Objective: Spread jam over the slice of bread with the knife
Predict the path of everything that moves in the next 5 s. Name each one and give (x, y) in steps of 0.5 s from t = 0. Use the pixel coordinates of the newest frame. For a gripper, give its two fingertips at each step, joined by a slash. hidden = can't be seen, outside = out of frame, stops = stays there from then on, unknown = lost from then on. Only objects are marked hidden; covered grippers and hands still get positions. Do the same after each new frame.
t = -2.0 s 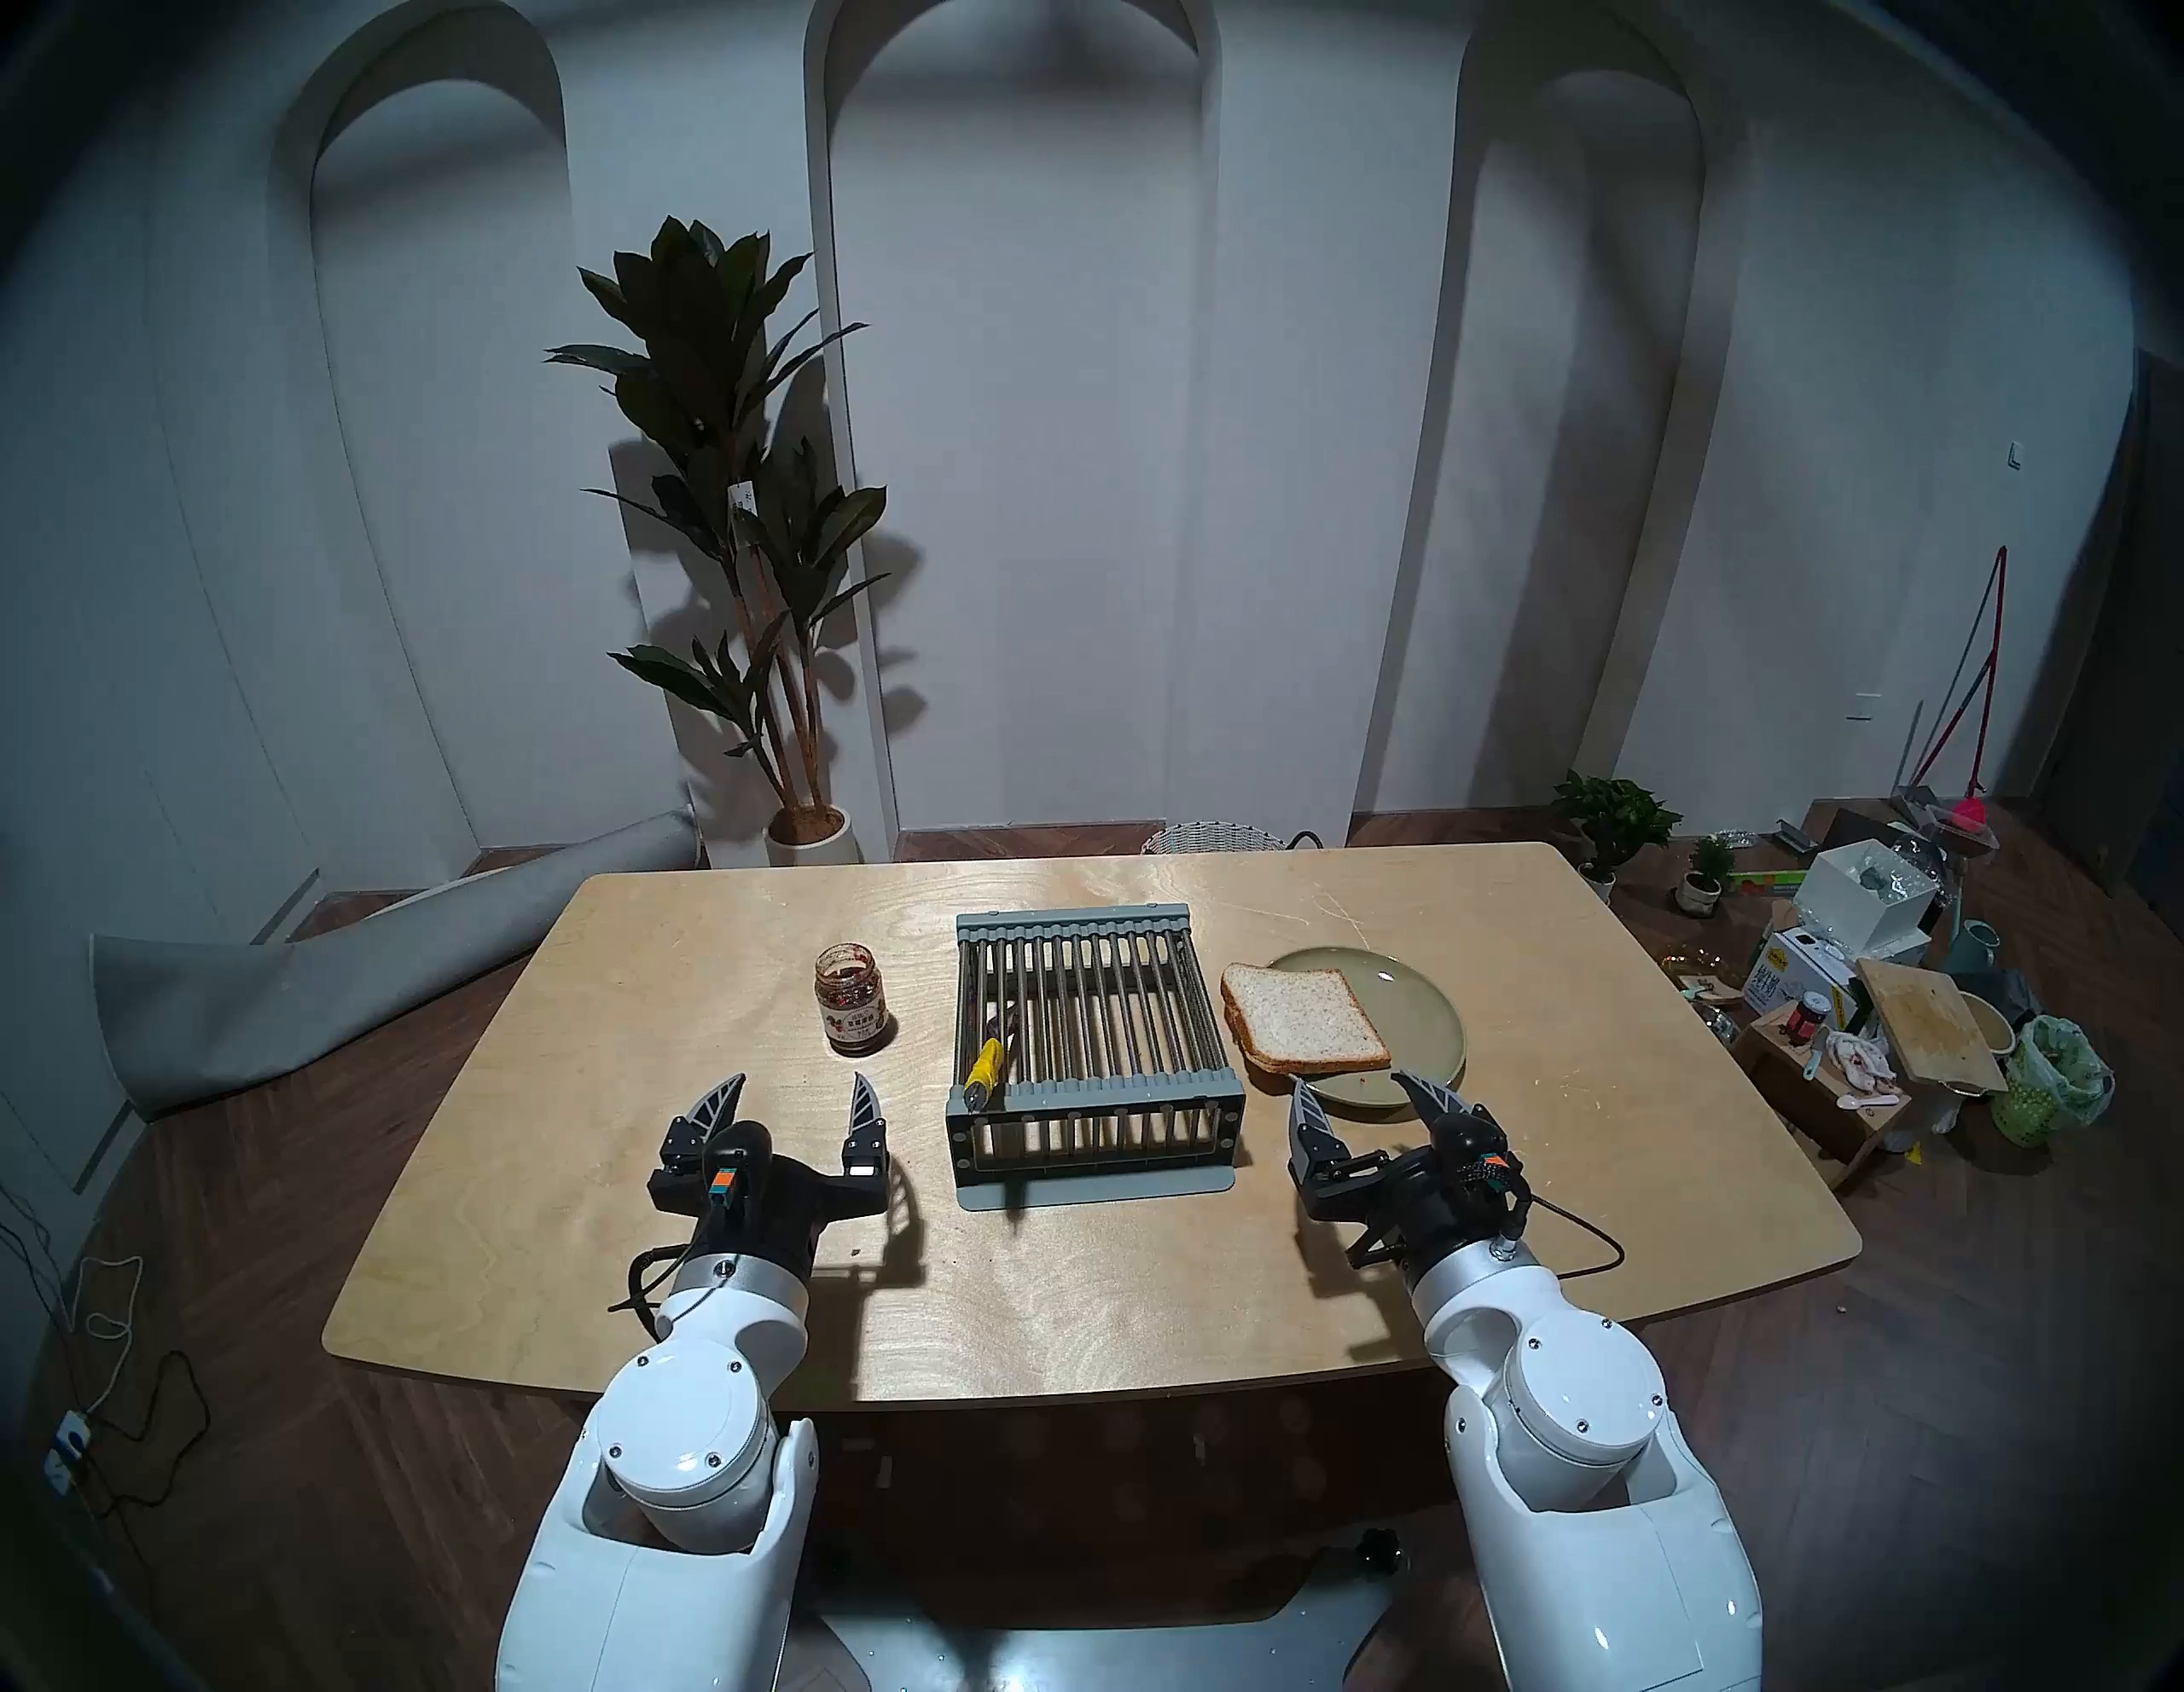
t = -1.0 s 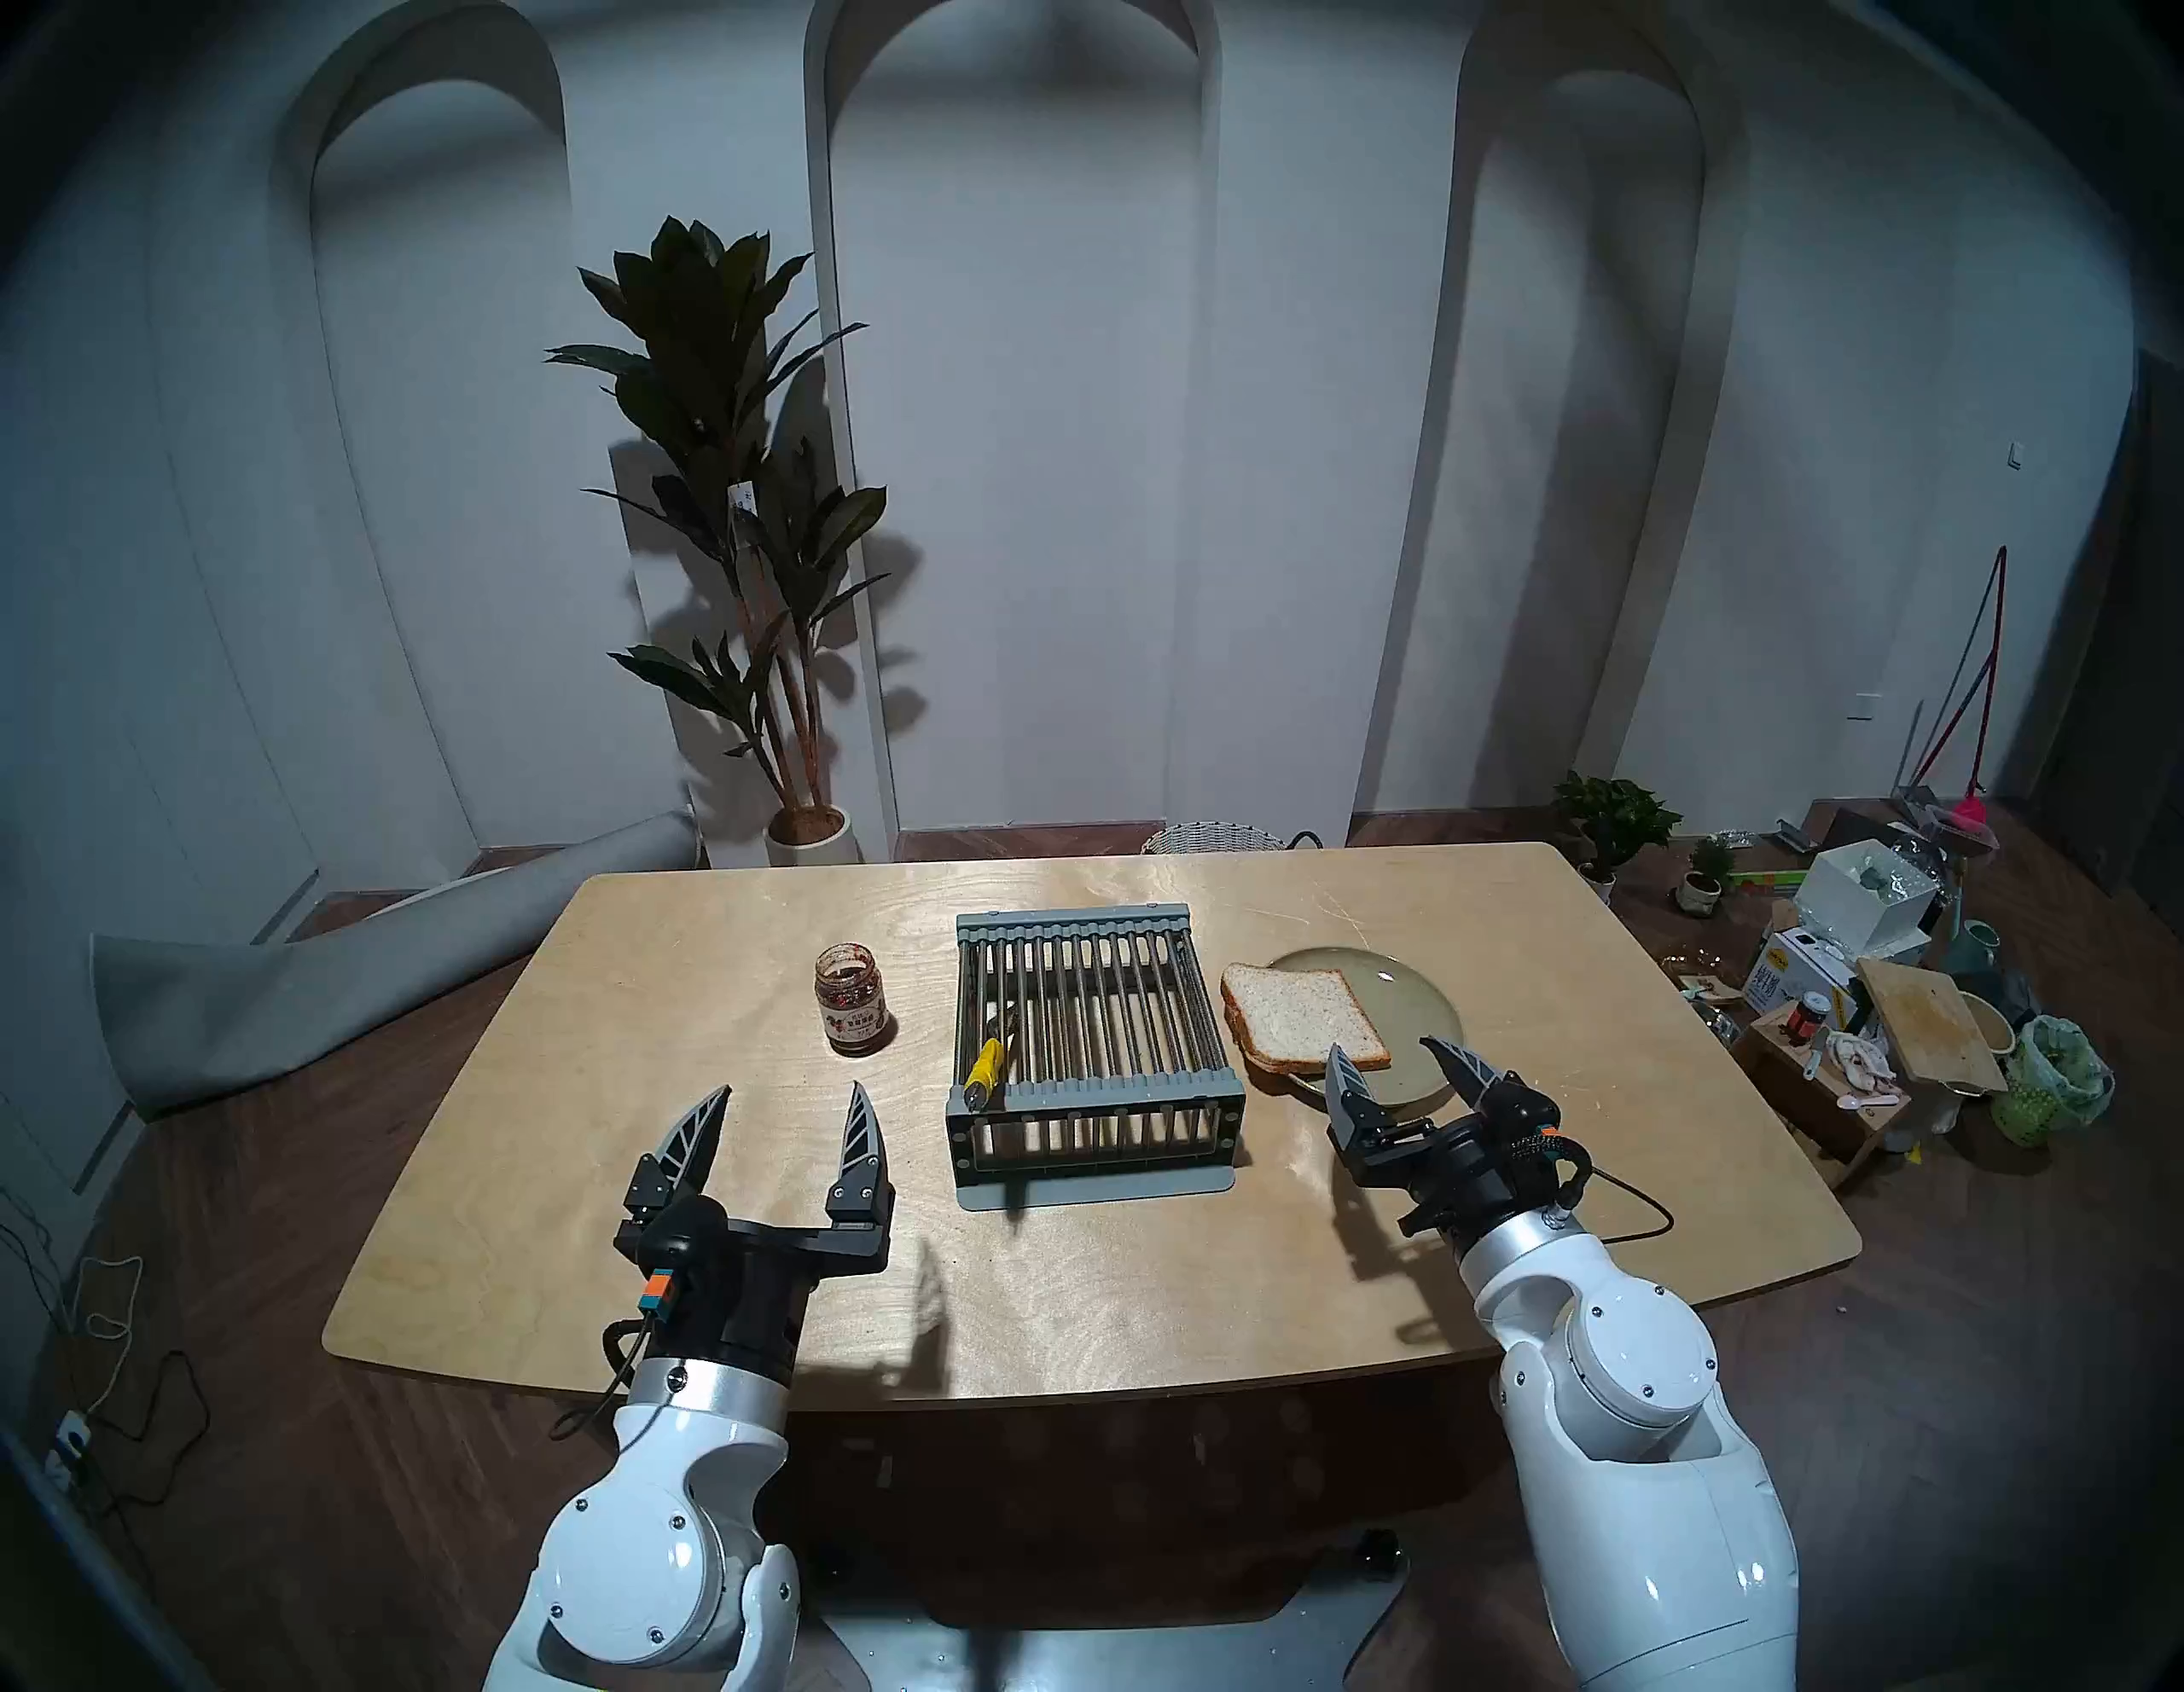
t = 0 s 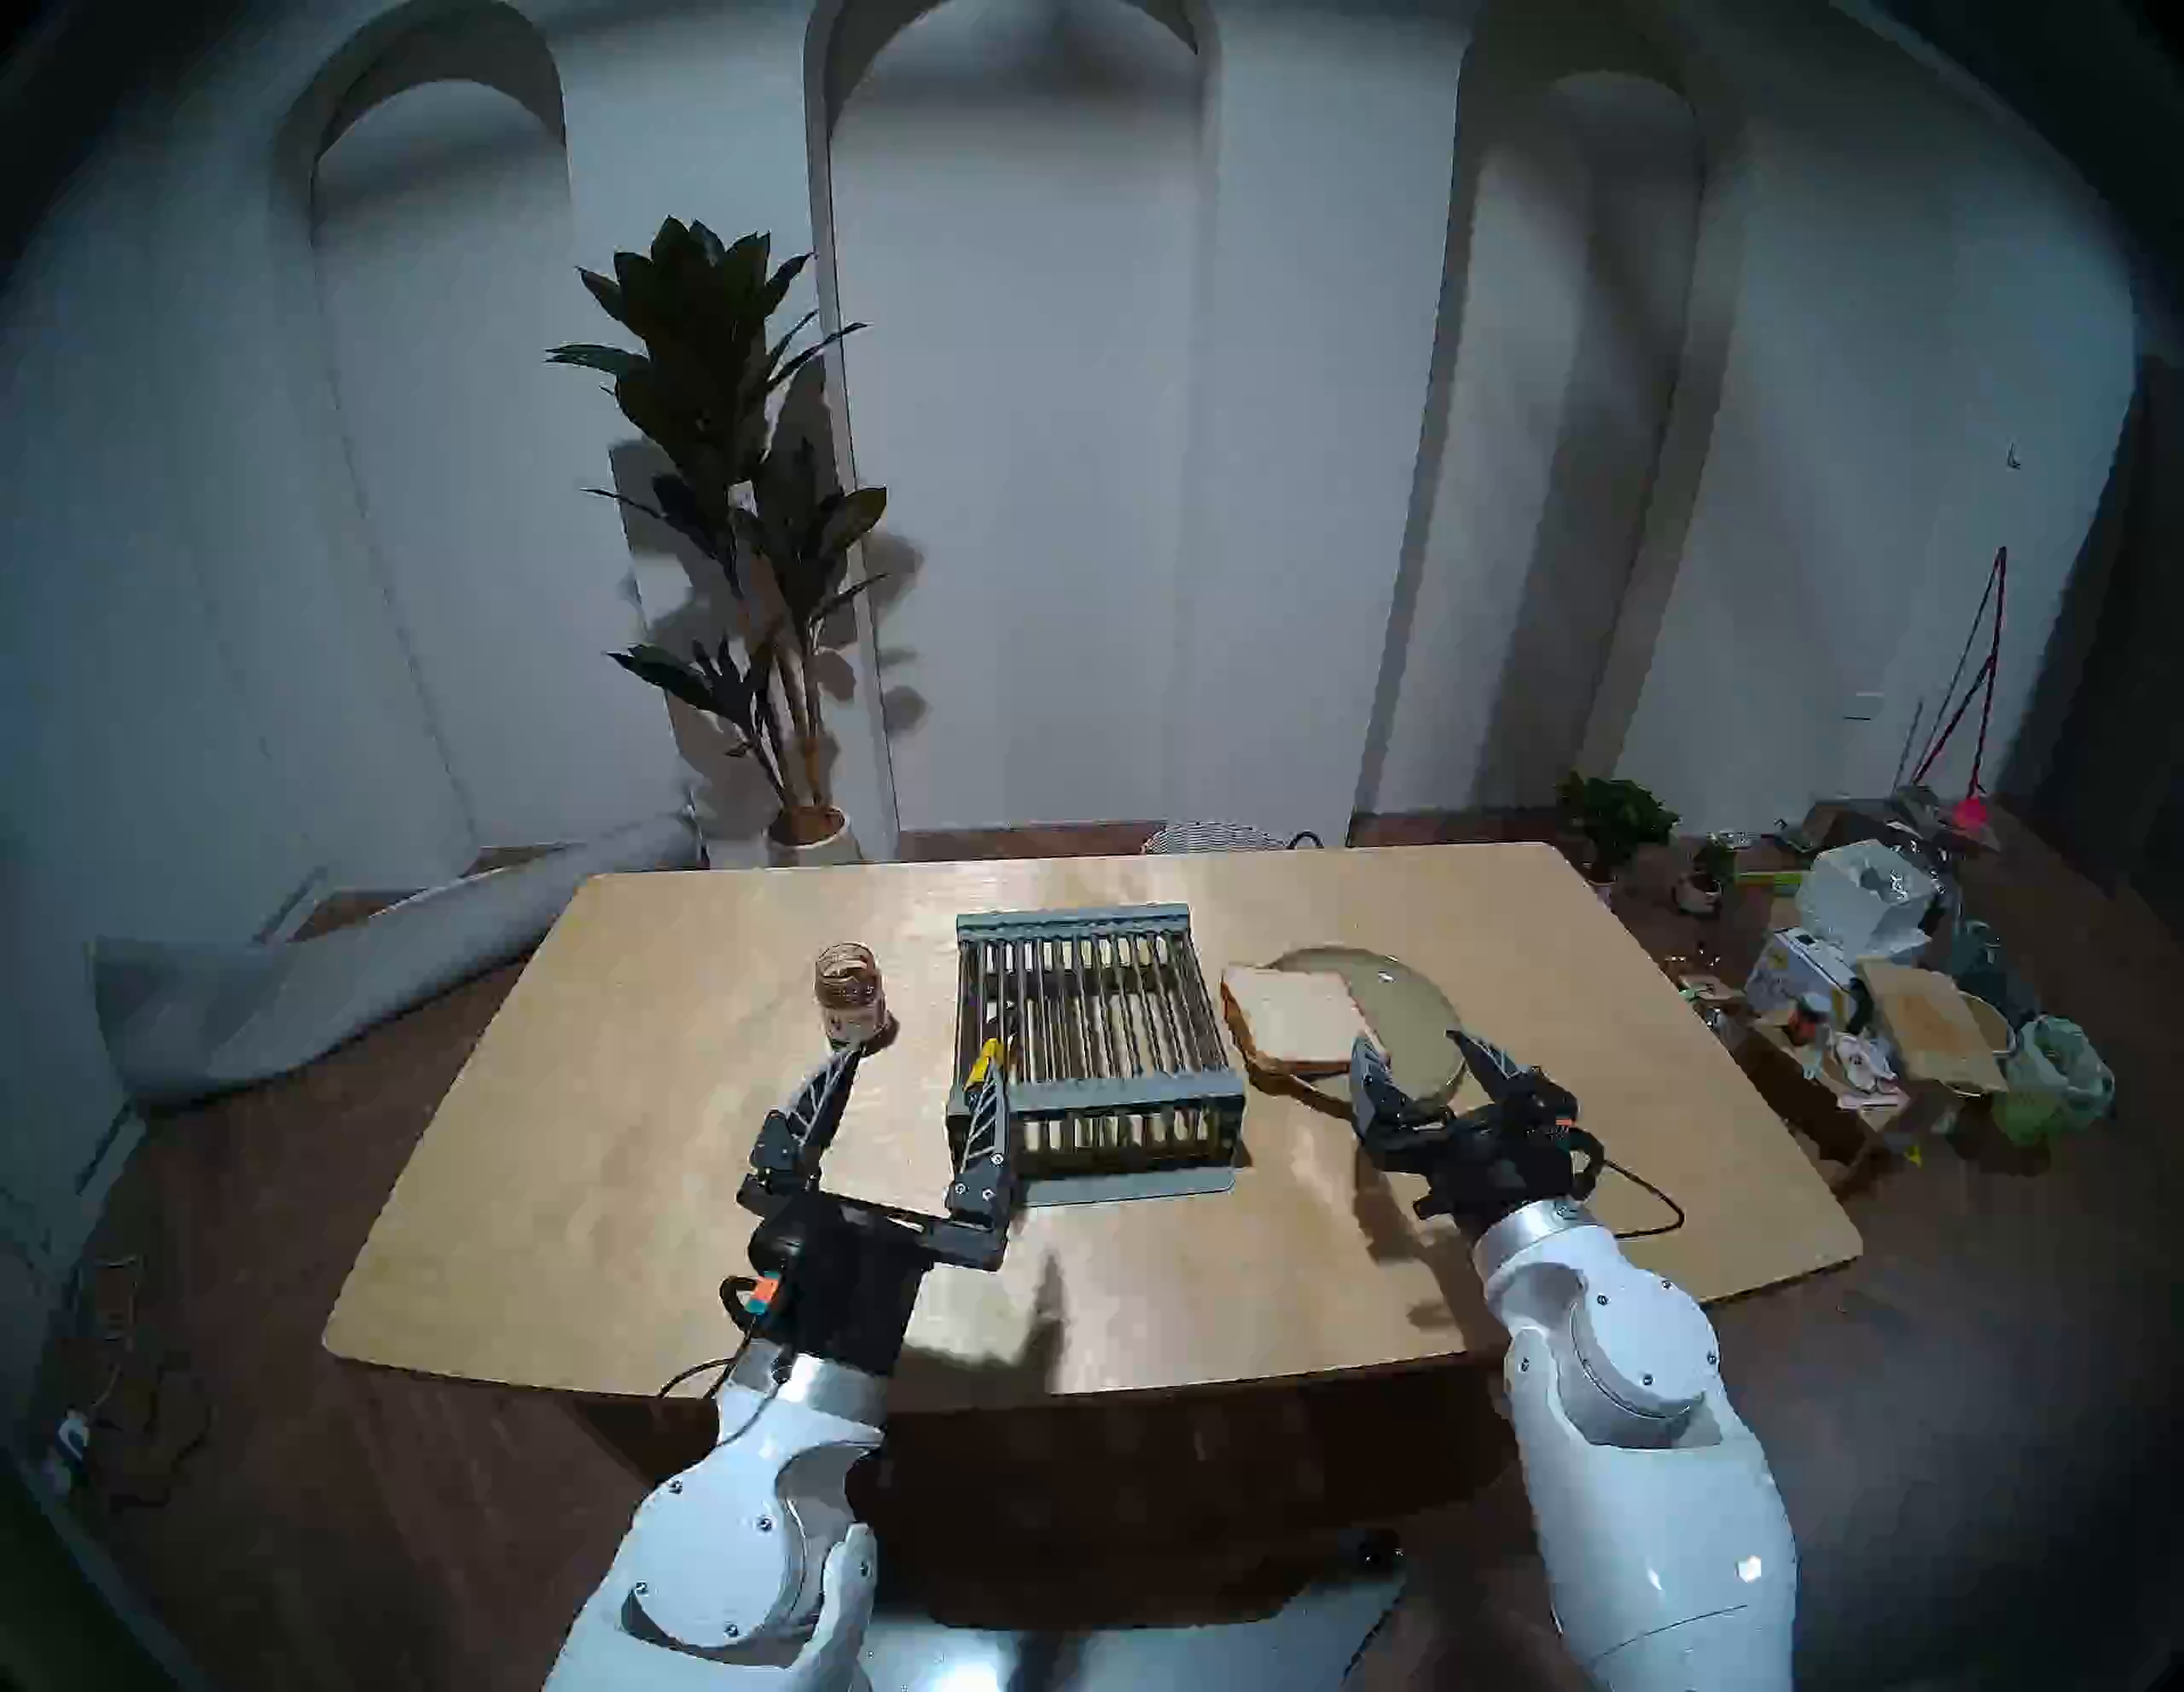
yellow-handled knife: (993, 1044) (993, 1044) (993, 1044) (993, 1044) (992, 1044) (991, 1042) (998, 1034) (1005, 1025) (1011, 1008) (1017, 999) hidden
grey metal dish rack: (1089, 1051) (1089, 1051) (1089, 1051) (1089, 1051) (1089, 1051) (1090, 1052) (1095, 1056) (1101, 1060) (1114, 1076) stops
robot's left gripper: (859, 1047)/(983, 1067) (905, 1040)/(1022, 1058) (932, 1041)/(1049, 1056) (934, 1055)/(1047, 1062) (931, 1033)/(1044, 1036) (942, 1033)/(1027, 1032) (983, 1026)/(1003, 1026) (994, 998)/(1008, 998) (1007, 969)/(1020, 970) (1021, 944)/(1034, 945) (1003, 889)/(1016, 890)
robot's right gripper: (1440, 1027)/(1349, 1033) (1453, 1010)/(1363, 1013) (1469, 1007)/(1379, 1010) (1481, 1005)/(1392, 1008) (1491, 1010)/(1402, 1013) (1495, 1013)/(1406, 1015) (1502, 1011)/(1412, 1012) (1508, 1014)/(1418, 1011) (1518, 1019)/(1429, 1015) stops

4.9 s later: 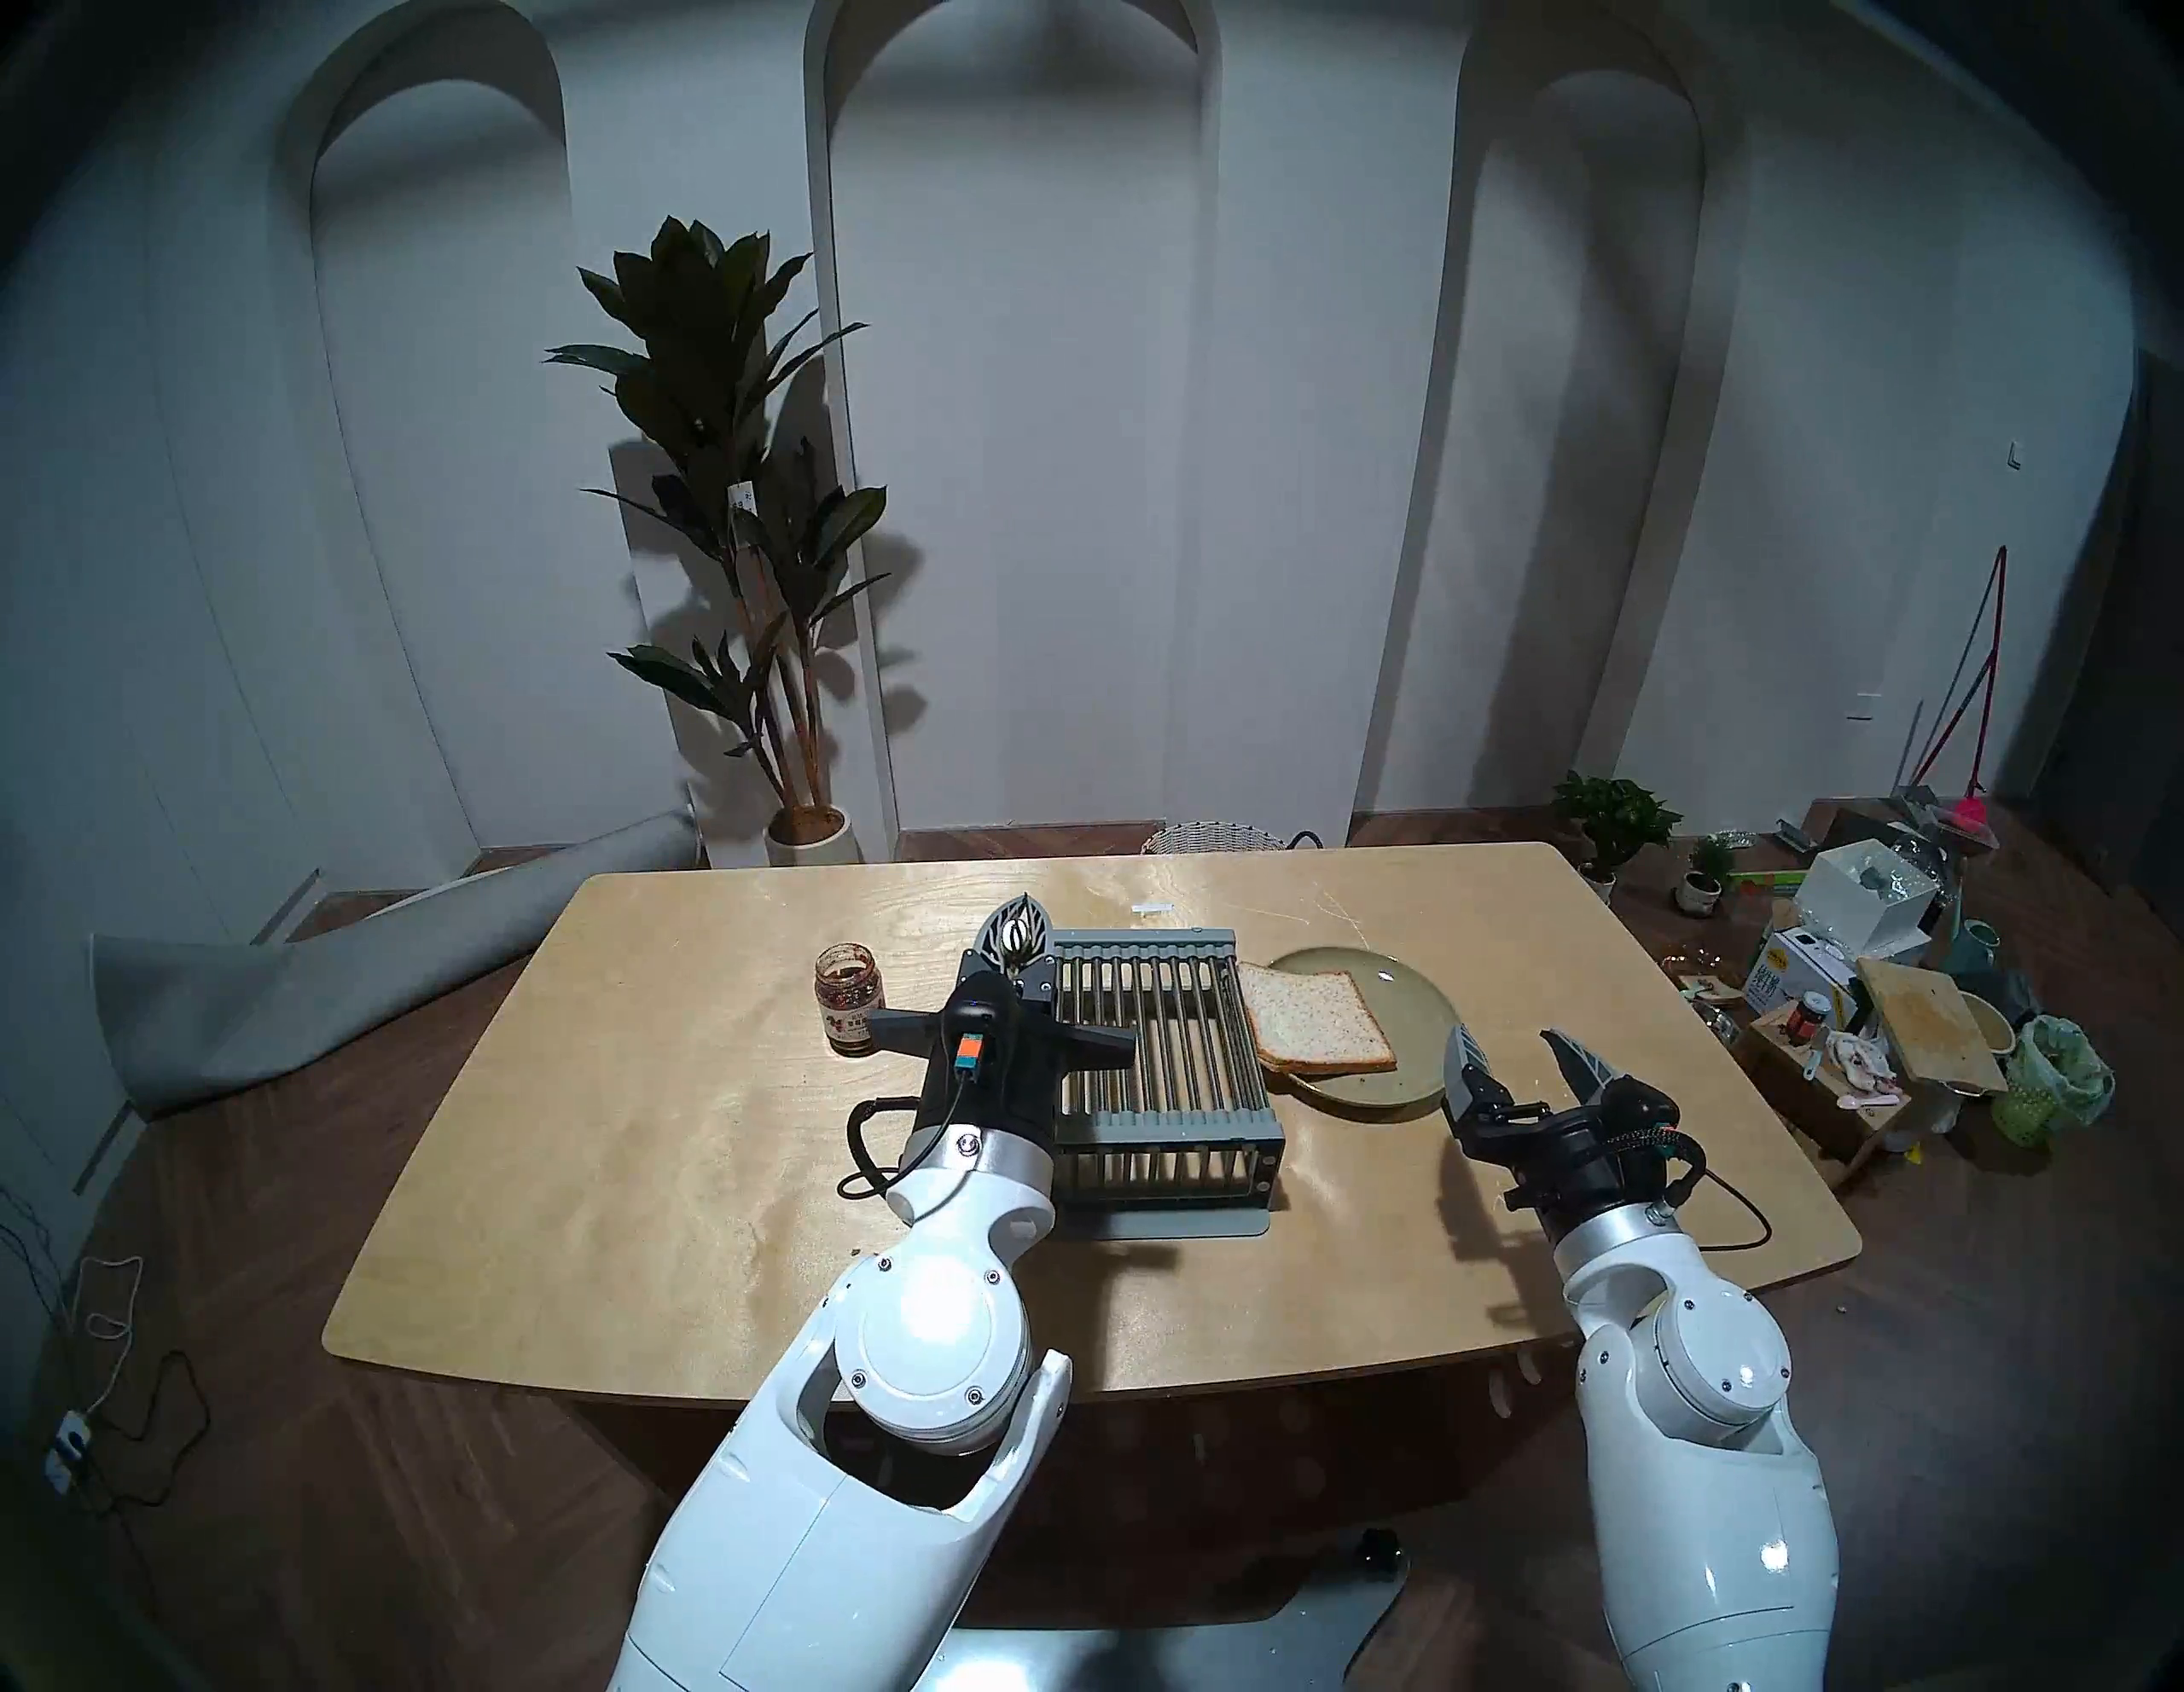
yellow-handled knife: hidden hidden hidden hidden (857, 853) (851, 853) (846, 854) (844, 862) (841, 870) (841, 881) (847, 903)
robot's left gripper: (1014, 902)/(1027, 903) (977, 813)/(990, 813) (955, 724)/(968, 726) (878, 737)/(889, 739) (865, 722)/(876, 725) (852, 720)/(861, 722) (870, 713)/(879, 716) (861, 715)/(870, 718) (851, 735)/(860, 737) (869, 760)/(878, 763) (877, 796)/(885, 799)
robot's right gripper: (1534, 1026)/(1445, 1020) (1518, 1021)/(1430, 1015) (1526, 997)/(1437, 991) (1554, 925)/(1464, 917) (1540, 903)/(1450, 898) (1535, 901)/(1445, 895) (1528, 903)/(1438, 896) (1522, 907)/(1432, 900) (1532, 916)/(1441, 909) stops

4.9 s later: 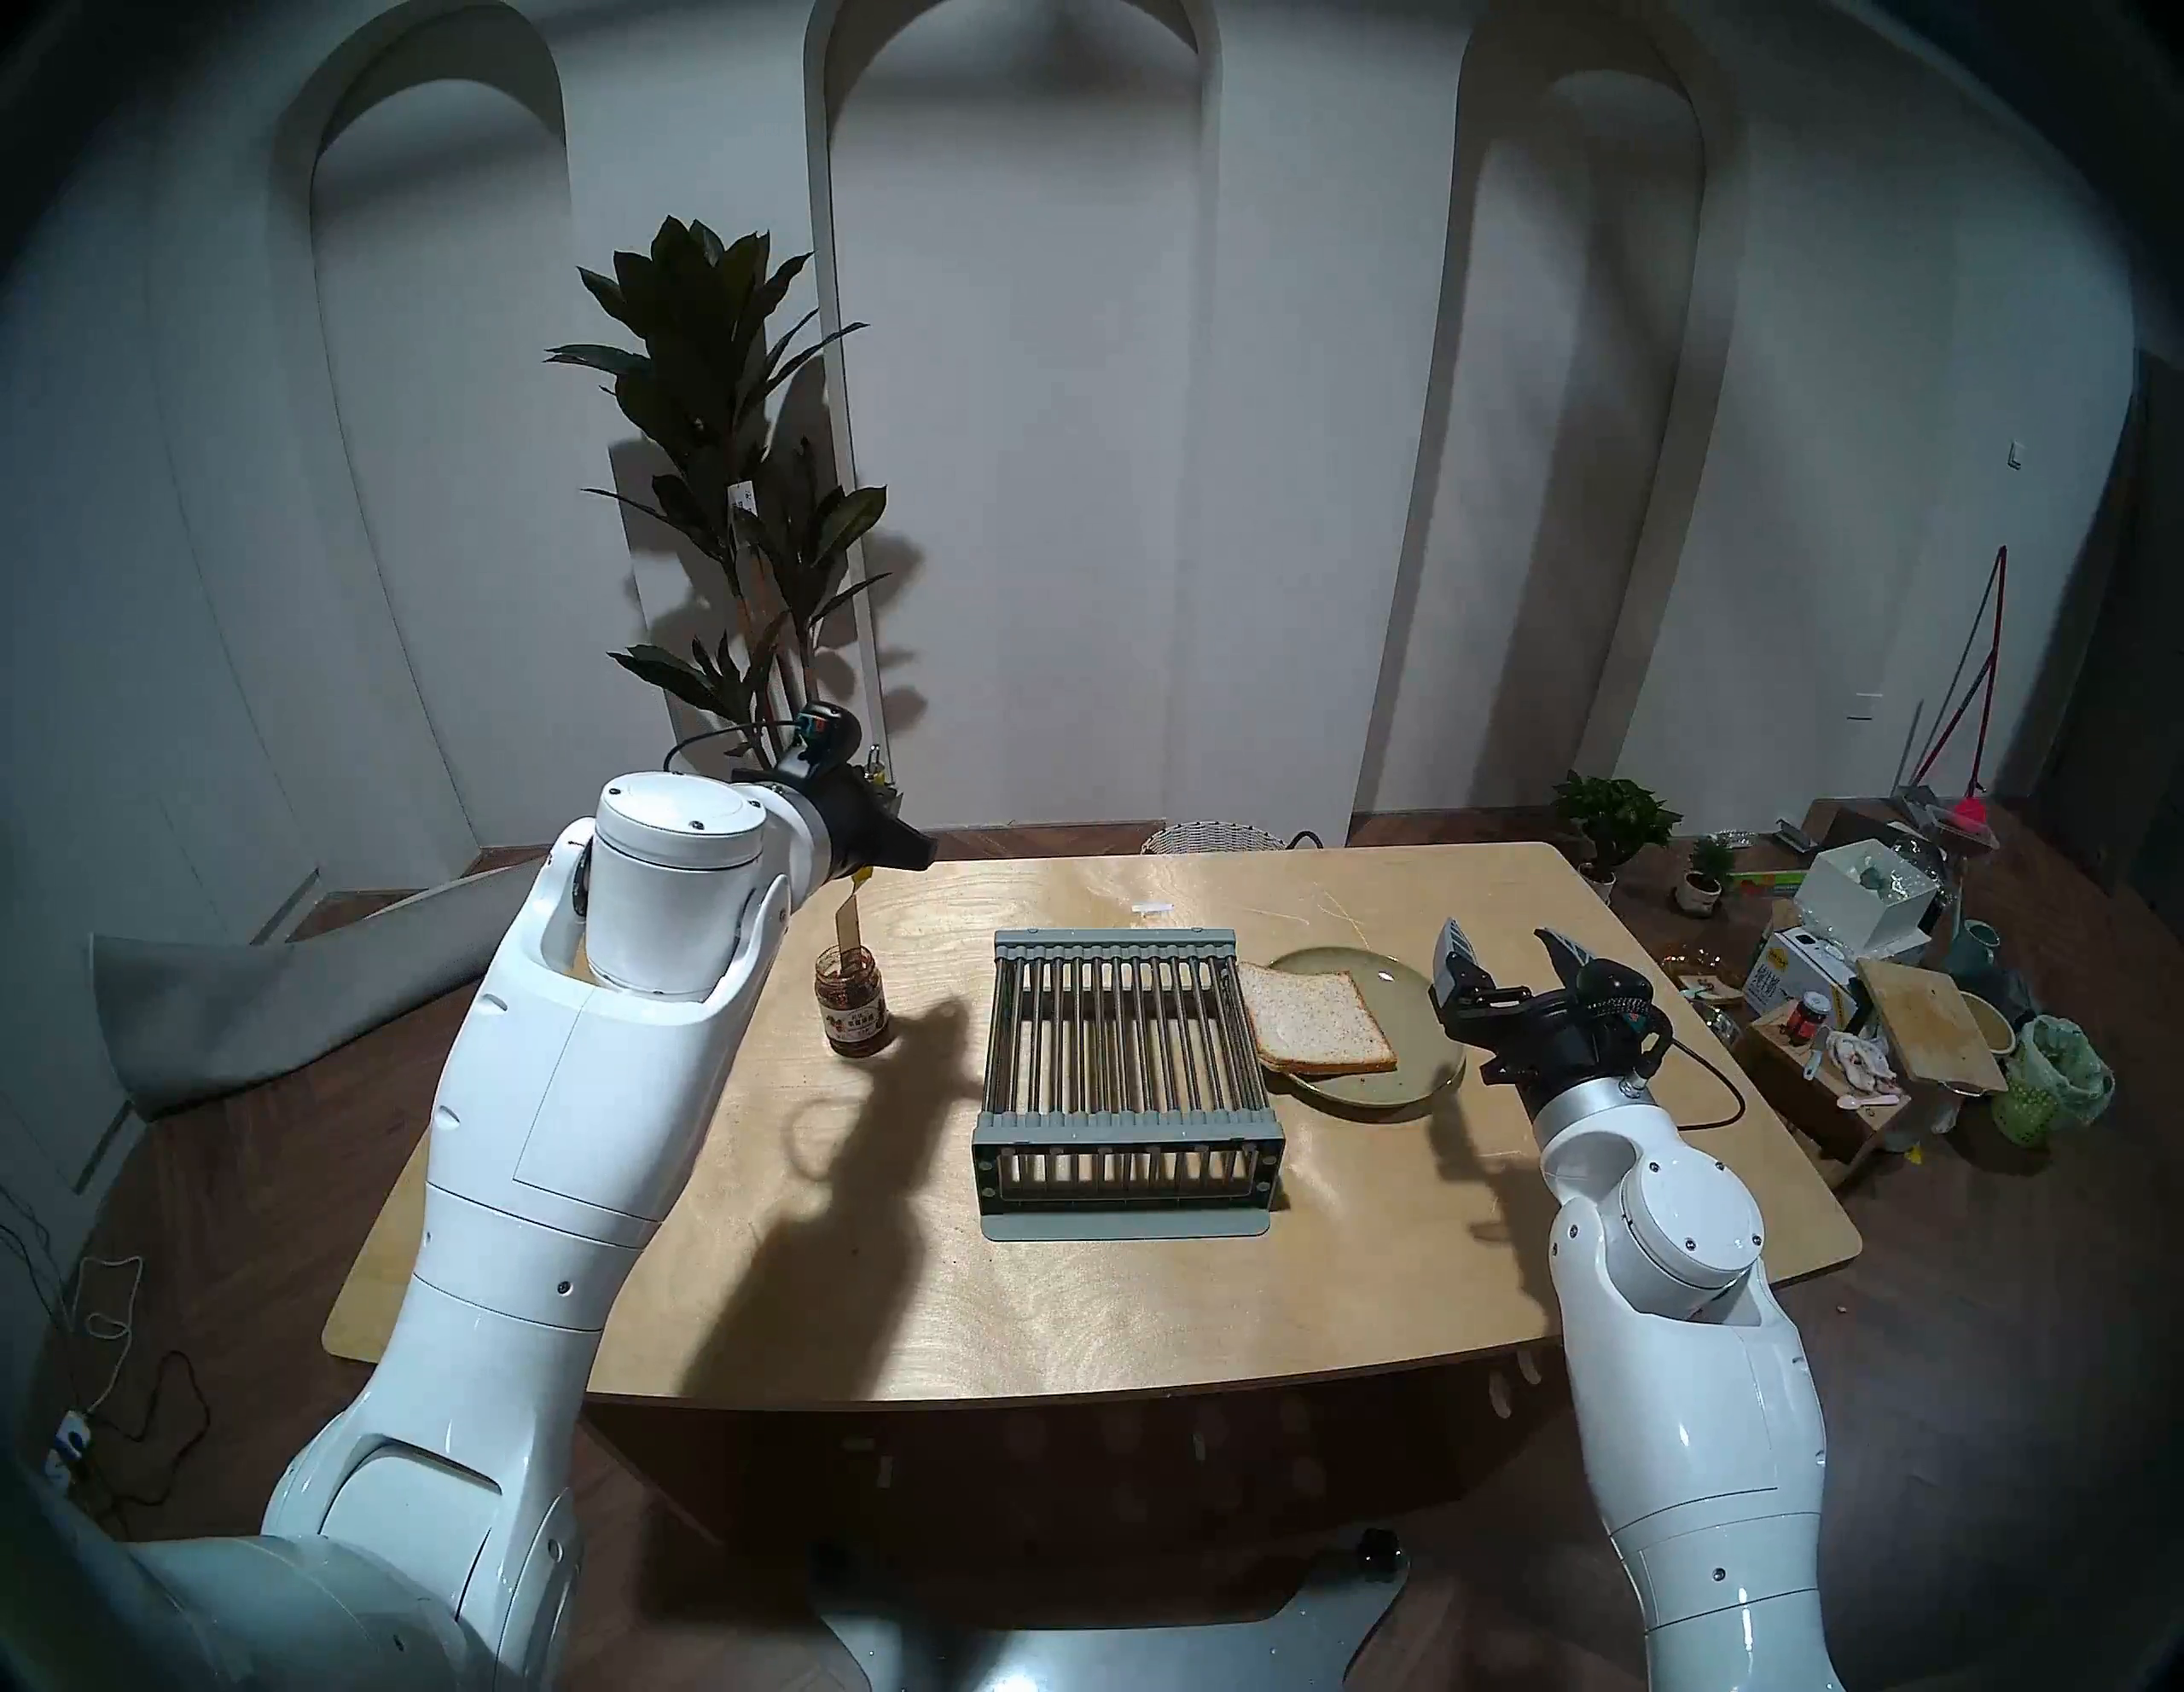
robot's left gripper: (878, 787)/(886, 790) (885, 812)/(893, 816) (908, 827)/(915, 830) (921, 834)/(928, 838) (921, 840)/(928, 844) (921, 844)/(927, 850) (924, 847)/(931, 852) (921, 833)/(928, 838) (936, 822)/(942, 829) (956, 813)/(962, 820) (977, 810)/(983, 817)
robot's right gripper: (1527, 925)/(1435, 917) (1534, 935)/(1443, 926) (1552, 934)/(1461, 923) (1557, 935)/(1467, 923) (1555, 938)/(1467, 925) (1556, 943)/(1470, 930) (1556, 949)/(1471, 934) (1552, 955)/(1468, 939) (1545, 960)/(1464, 942) (1550, 963)/(1471, 943) (1560, 966)/(1483, 945)

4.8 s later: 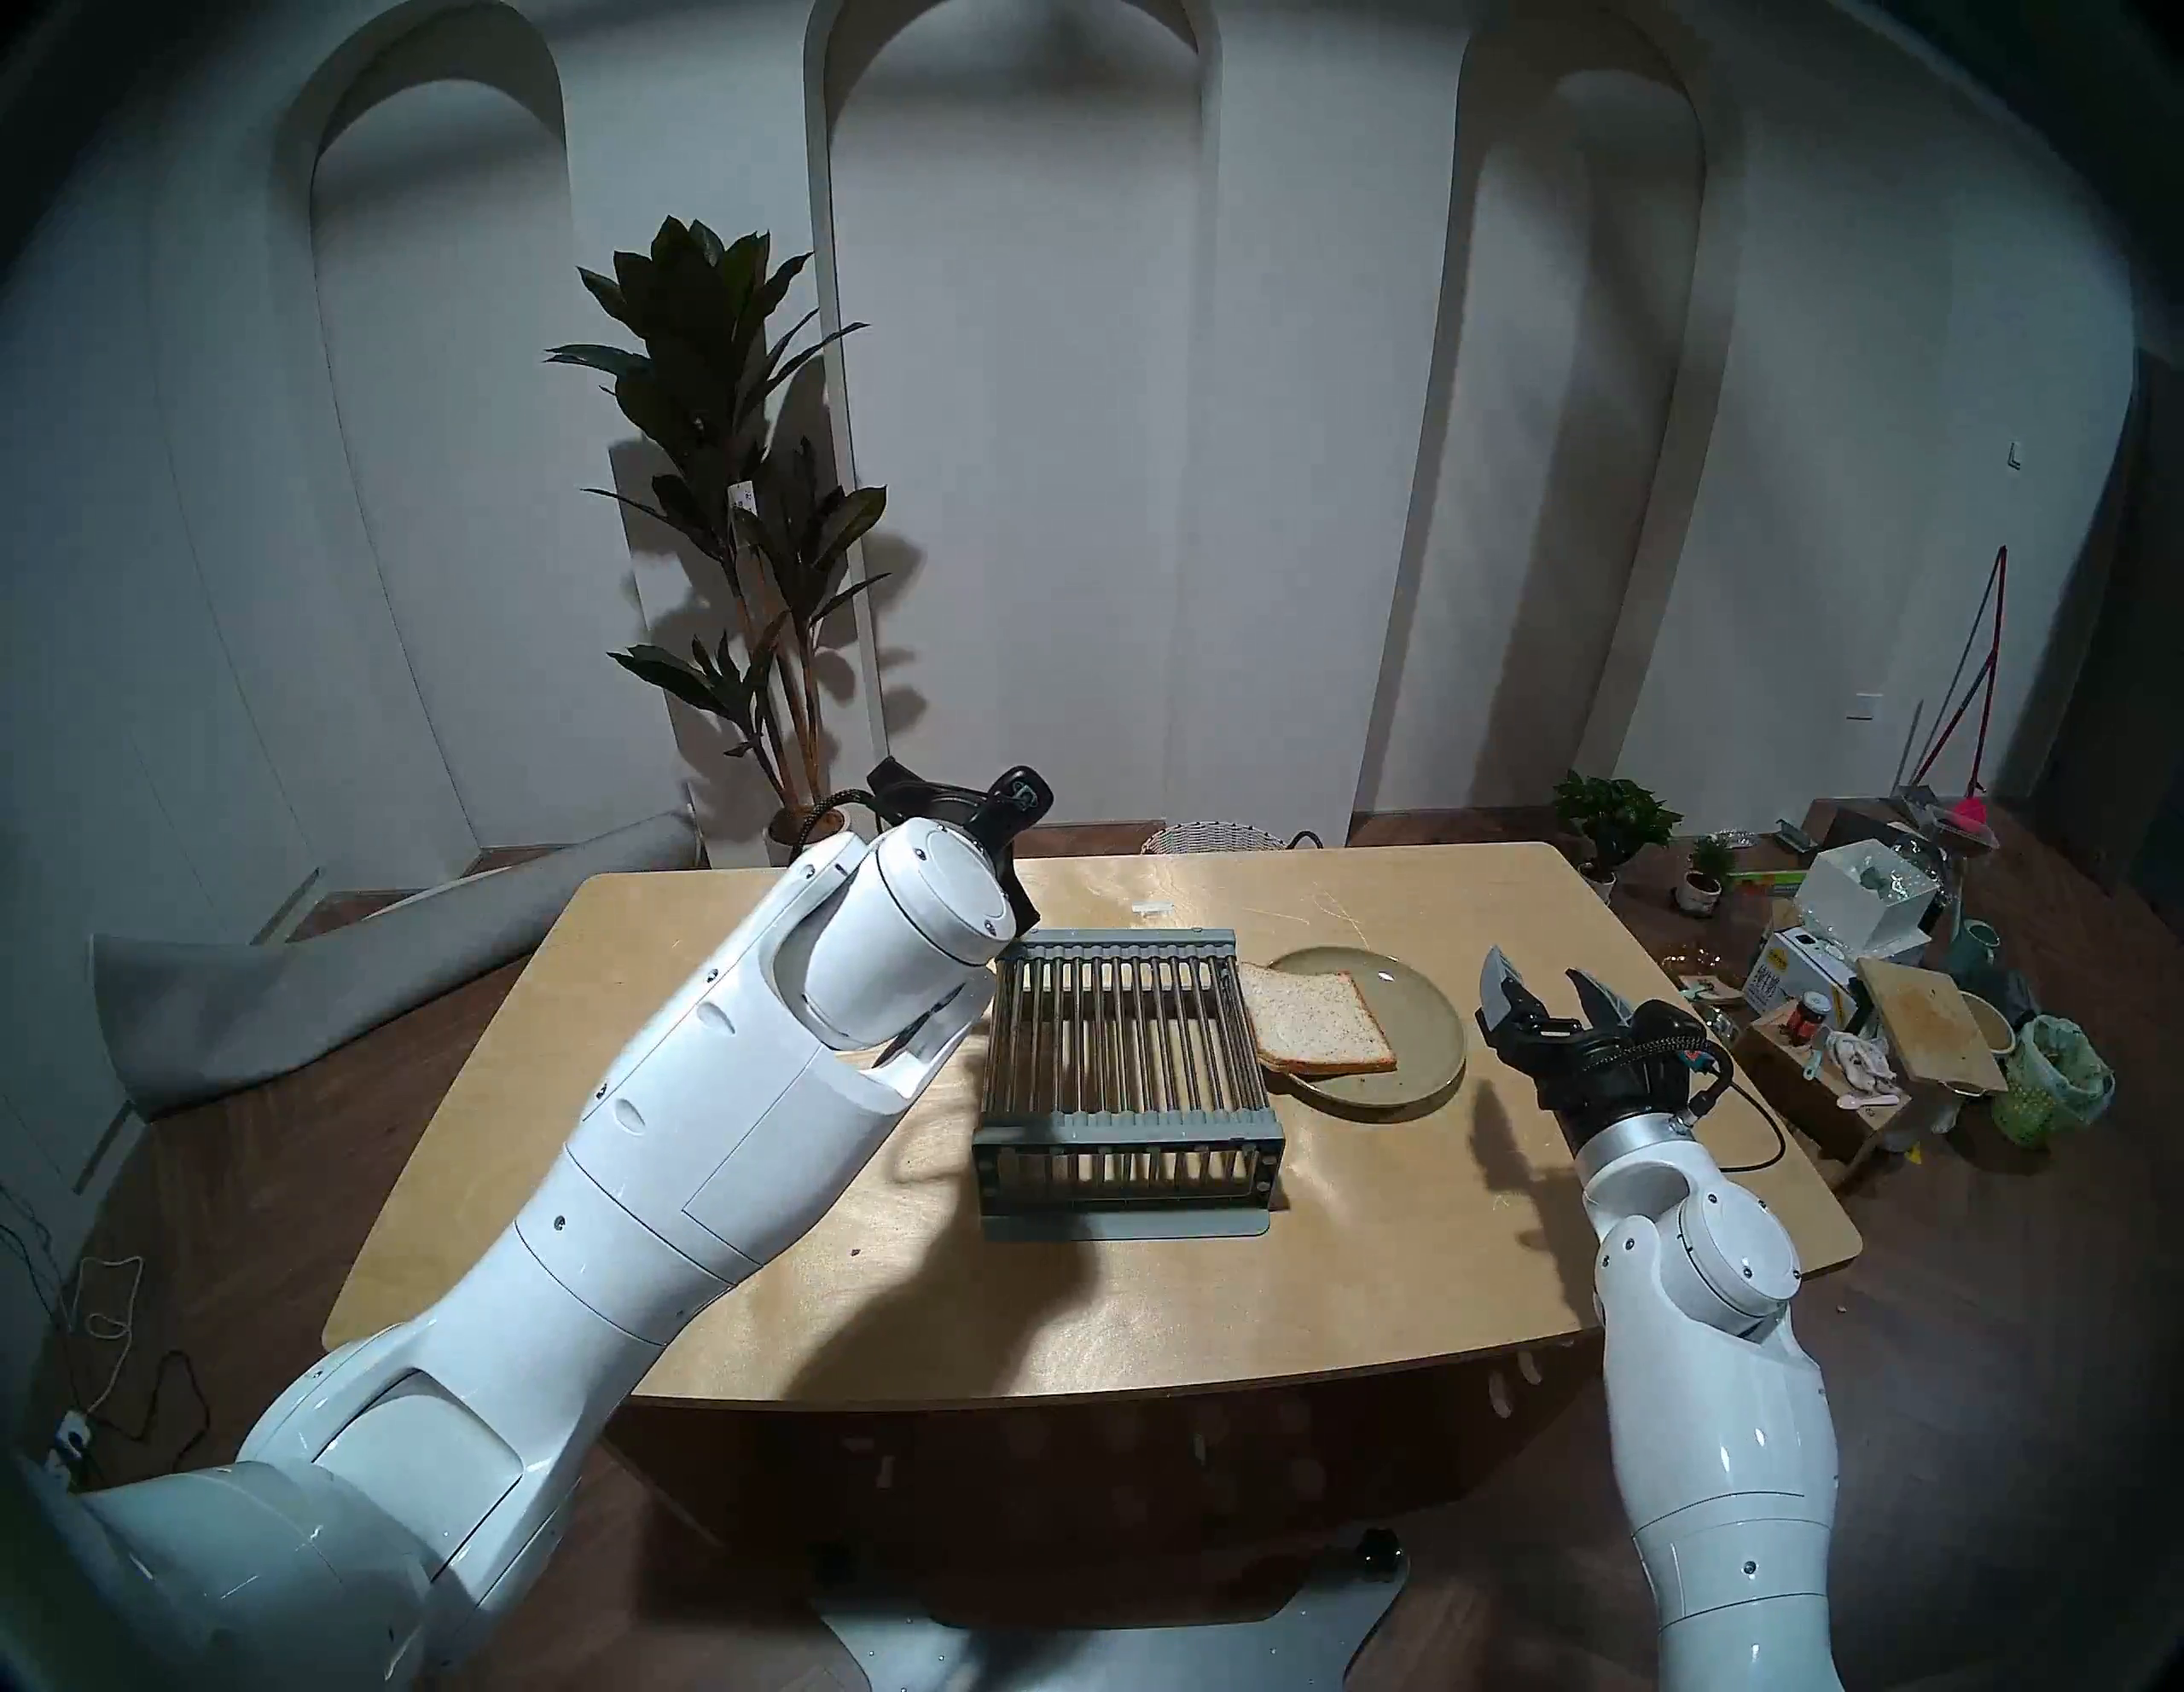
yellow-handled knife: hidden hidden hidden hidden hidden hidden (1222, 778) (1238, 812) (1253, 832) (1244, 862) (1253, 895)
robot's left gripper: (970, 810)/(976, 817) (984, 799)/(990, 806) (1005, 731)/(1011, 738) (1097, 633)/(1105, 641) (1281, 604)/(1292, 614) (1280, 589)/(1292, 595) (1223, 625)/(1234, 627) (1213, 667)/(1222, 666) (1215, 704)/(1224, 702) (1186, 760)/(1194, 757) (1195, 788)/(1202, 784)
robot's right gripper: (1558, 965)/(1480, 944) (1560, 967)/(1484, 946) (1561, 962)/(1485, 943) (1570, 948)/(1494, 929) (1604, 937)/(1528, 917) (1640, 887)/(1559, 875) (1598, 905)/(1524, 893) (1551, 963)/(1491, 938) (1540, 1035)/(1489, 999) (1538, 1036)/(1485, 998) (1517, 1030)/(1460, 994)

